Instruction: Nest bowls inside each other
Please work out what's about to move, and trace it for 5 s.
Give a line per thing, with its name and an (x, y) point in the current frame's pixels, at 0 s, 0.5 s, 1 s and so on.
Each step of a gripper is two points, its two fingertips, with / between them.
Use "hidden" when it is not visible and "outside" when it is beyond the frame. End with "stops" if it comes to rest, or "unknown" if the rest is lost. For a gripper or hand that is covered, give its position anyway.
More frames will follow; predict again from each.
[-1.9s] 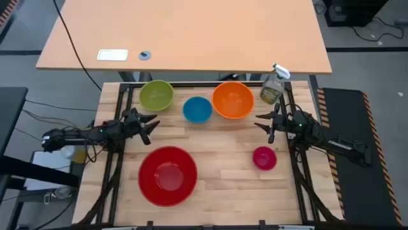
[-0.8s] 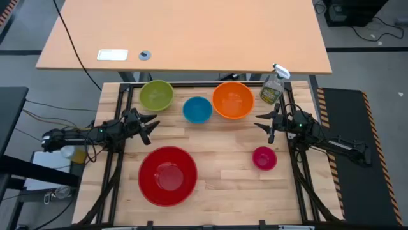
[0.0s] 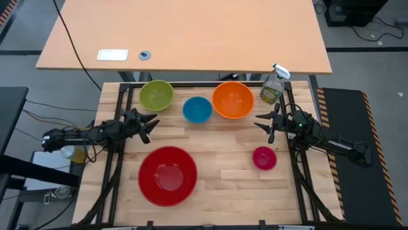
robot's left gripper: (157, 115)/(159, 120) (155, 113)/(155, 115) (145, 102)/(143, 103) (146, 97)/(146, 99) (150, 98)/(153, 100) (147, 100)/(150, 102) (149, 103)/(152, 105) stops
robot's right gripper: (254, 123)/(255, 116) (262, 105)/(265, 99) (276, 88)/(273, 87) (258, 89)/(258, 88) (253, 100)/(258, 97) (262, 105)/(274, 105) (254, 105)/(265, 106) (249, 109)/(260, 108) (248, 106)/(258, 107) (247, 108)/(252, 108) (246, 108)/(246, 108)

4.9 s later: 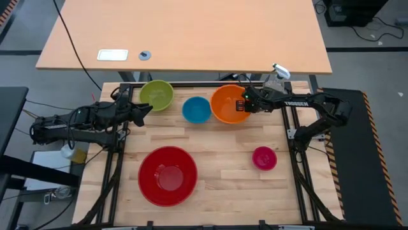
orange bowl: (231, 104) (229, 107) (236, 116) (215, 128) (186, 152) (170, 170) (172, 174) (176, 175) (174, 177) stops
robot's left gripper: (149, 104)/(153, 106) (149, 105)/(153, 107) (149, 104)/(153, 106) (151, 106)/(155, 108) (152, 120)/(155, 124) (147, 114)/(148, 118) (147, 115)/(148, 118) (147, 115)/(148, 118) (146, 115)/(148, 119) (144, 114)/(147, 117) (150, 112)/(154, 114)
robot's right gripper: (246, 109)/(248, 109) (245, 108)/(246, 108) (249, 111)/(250, 111) (227, 119)/(228, 118) (192, 136)/(192, 135) (176, 151)/(177, 150) (177, 155)/(179, 153) (173, 158)/(177, 151) (173, 151)/(179, 144) (188, 135)/(195, 128) (205, 122)/(210, 115)

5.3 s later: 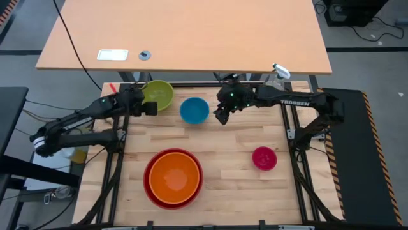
green bowl: (156, 95) (156, 95) (157, 95) (160, 95) (162, 97) (166, 103) (167, 114) (167, 125) (169, 139) (171, 156) (173, 173)
robot's left gripper: (147, 108)/(153, 108) (135, 101)/(143, 98) (137, 101)/(145, 99) (145, 106)/(153, 103) (150, 110)/(156, 109) (154, 108)/(154, 108) (148, 105)/(148, 105) (156, 114)/(156, 114) (165, 140)/(165, 140) (168, 165)/(168, 165) (162, 165)/(162, 165)

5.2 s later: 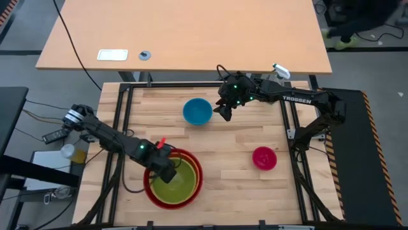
blue bowl: (198, 111) (198, 111) (198, 111) (198, 111) (198, 111) (198, 111) (197, 112) (196, 114) (196, 116) (193, 120) (186, 136)
robot's left gripper: (163, 167)/(163, 167) (162, 165)/(164, 167) (156, 163)/(163, 170) (173, 144)/(179, 150) (182, 117)/(187, 120) (178, 109)/(184, 108) (182, 113)/(188, 113) (184, 117)/(189, 117) (187, 117)/(188, 117) (188, 112)/(188, 112) (178, 143)/(178, 143)
robot's right gripper: (213, 111)/(216, 105) (213, 111)/(216, 104) (212, 111)/(215, 105) (218, 113)/(221, 107) (226, 111)/(229, 105) (232, 113)/(236, 108) (228, 115)/(232, 110) stops

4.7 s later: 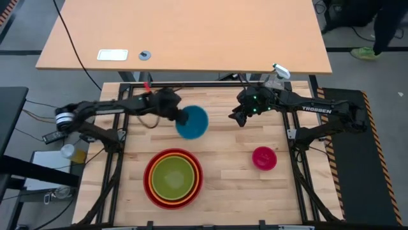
blue bowl: (191, 122) (183, 145) (175, 167) (173, 176) stops
robot's left gripper: (188, 117)/(188, 118) (170, 162)/(170, 162) (167, 171)/(167, 171) (165, 165)/(166, 165) (164, 164)/(171, 170) (163, 155)/(169, 164) (170, 136)/(173, 145) (172, 126)/(174, 134) (172, 129)/(172, 136) (170, 127)/(172, 134) (170, 120)/(172, 126)
robot's right gripper: (229, 117)/(232, 112) (228, 116)/(231, 110) (228, 120)/(230, 114) (228, 121)/(230, 115) (233, 125)/(234, 119) (238, 131)/(239, 125) (240, 132)/(242, 125) (242, 143)/(246, 137) (251, 142)/(255, 134) (269, 148)/(273, 137) (267, 153)/(268, 144)

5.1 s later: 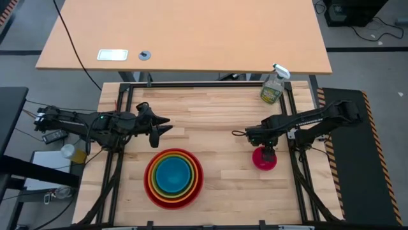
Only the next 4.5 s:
small pink bowl: (264, 158) (264, 158) (263, 160) (245, 159) (228, 158) (208, 159) (178, 166) (172, 169) (175, 170) (183, 161)
robot's left gripper: (170, 120)/(172, 126) (170, 119)/(172, 126) (171, 117)/(173, 123) (170, 115)/(173, 124) (170, 115)/(173, 124) (161, 109)/(164, 117) (156, 108)/(159, 116) (156, 109)/(159, 117) (156, 116)/(158, 123) (154, 142)/(156, 147)
robot's right gripper: (267, 154)/(268, 145) (264, 153)/(265, 147) (264, 151)/(264, 150) (256, 152)/(256, 152) (240, 149)/(241, 148) (208, 152)/(209, 151) (180, 158)/(180, 157) (174, 160)/(174, 158) (177, 161)/(177, 159) (186, 151)/(186, 150)

